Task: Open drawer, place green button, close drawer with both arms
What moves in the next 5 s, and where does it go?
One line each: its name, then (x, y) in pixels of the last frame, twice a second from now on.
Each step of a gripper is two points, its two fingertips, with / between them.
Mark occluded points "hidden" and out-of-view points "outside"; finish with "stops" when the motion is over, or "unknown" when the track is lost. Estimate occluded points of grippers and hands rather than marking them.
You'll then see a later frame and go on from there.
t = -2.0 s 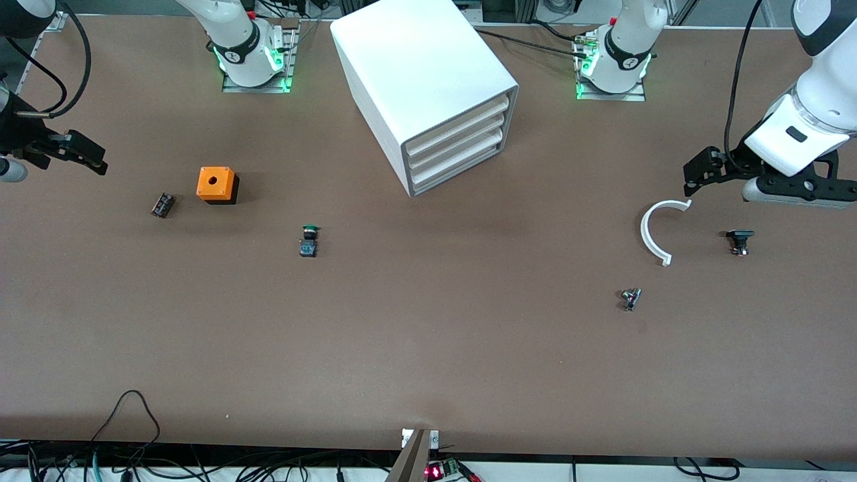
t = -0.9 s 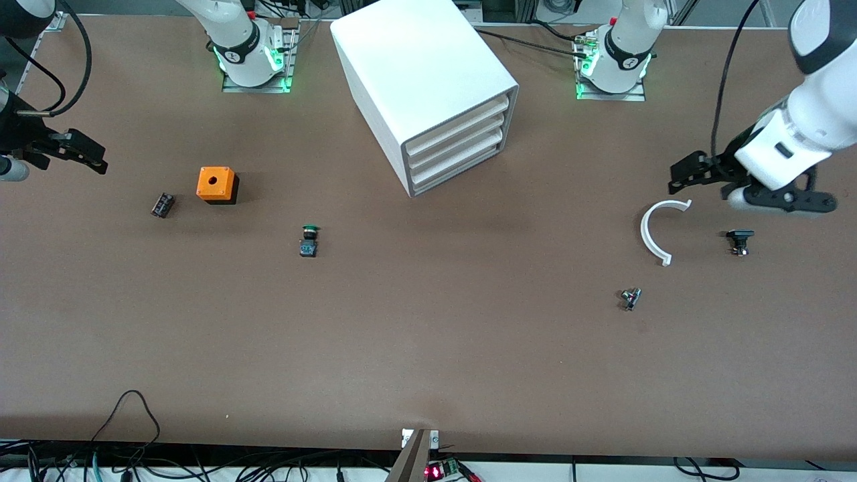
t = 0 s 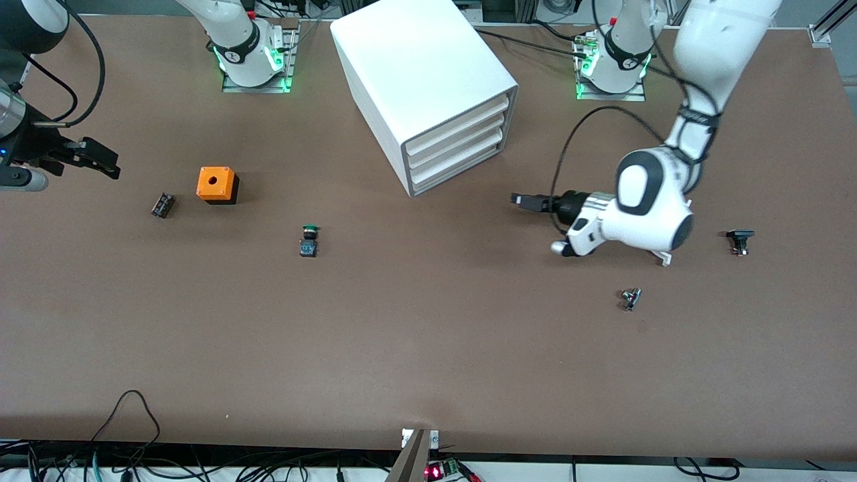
white drawer: (434, 133) (434, 133) (434, 133) (453, 155) (474, 178) (479, 185) stops
robot's left gripper: (513, 198)/(536, 198) (465, 175)/(484, 174) (455, 153)/(472, 153) (475, 173)/(482, 173) (510, 216)/(521, 217) (578, 237)/(608, 250) (675, 218)/(714, 233) (697, 192)/(736, 208) (695, 191)/(734, 207) (695, 190)/(734, 206) (699, 188)/(748, 200)
robot's right gripper: (63, 171)/(115, 174) (110, 186)/(158, 186) (174, 212)/(217, 207) (236, 233)/(275, 227) (270, 244)/(306, 243) (284, 248)/(319, 250) (285, 246)/(319, 248) (294, 245)/(312, 246) (302, 253)/(317, 253) (304, 267)/(320, 262) (364, 256)/(375, 241)

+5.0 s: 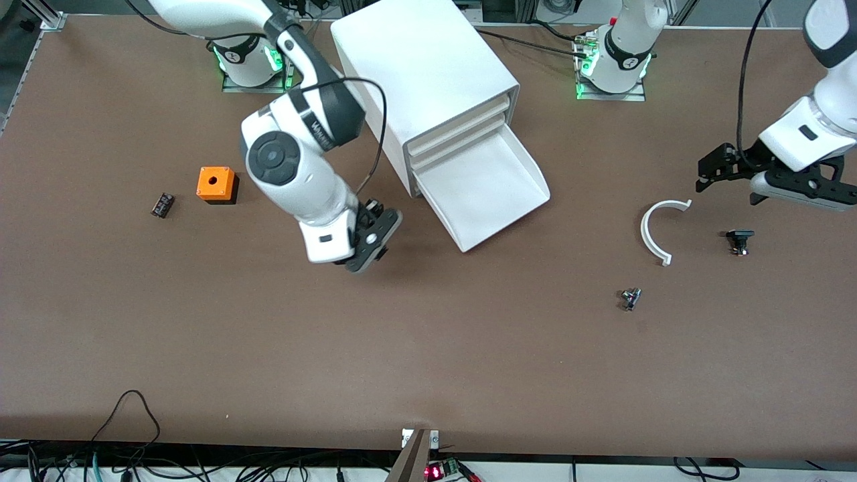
green push button: hidden (411, 232) (464, 193) (475, 185) (475, 185) (475, 185) (475, 185) (475, 185) (474, 183) (471, 179) (467, 175)
white drawer: (479, 185) (479, 185) (479, 185) (479, 185) (479, 185) (479, 185) (479, 185) (479, 185) (478, 183) (473, 177) (468, 171)
robot's left gripper: (698, 189)/(747, 200) (687, 187)/(737, 190) (689, 188)/(738, 188) (693, 188)/(743, 188) (701, 189)/(752, 189) (699, 175)/(753, 176) (707, 166)/(761, 167) (688, 175)/(738, 176) (617, 230)/(658, 223) (540, 252)/(572, 239) (500, 236)/(531, 223)
robot's right gripper: (365, 255)/(377, 240) (422, 235)/(424, 217) (475, 198)/(471, 183) (483, 190)/(476, 176) (486, 195)/(476, 170) (484, 211)/(481, 173) (372, 246)/(400, 203) (245, 232)/(295, 225) (130, 224)/(180, 234) (55, 195)/(104, 207) (66, 160)/(115, 169)

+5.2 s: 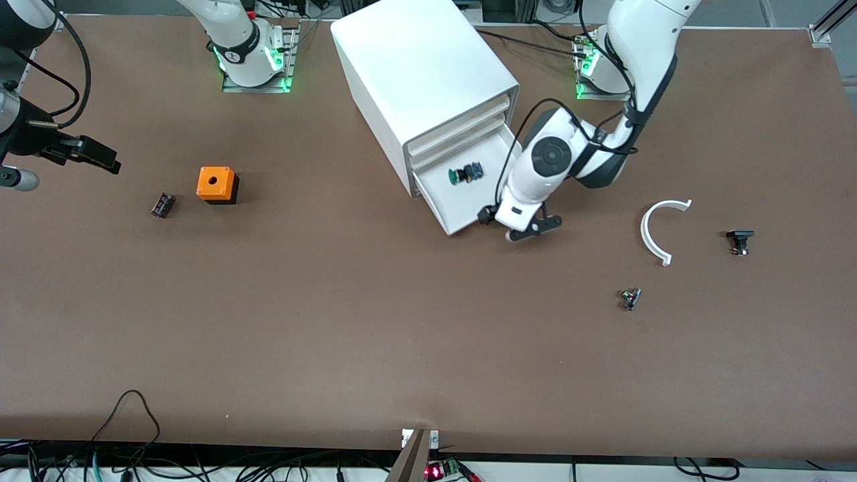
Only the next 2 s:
white drawer: (466, 169) (444, 144) (434, 133) stops
robot's left gripper: (487, 222)/(518, 211) (461, 179)/(494, 174) (463, 182)/(496, 176) (569, 231)/(602, 217) (698, 189)/(748, 185)

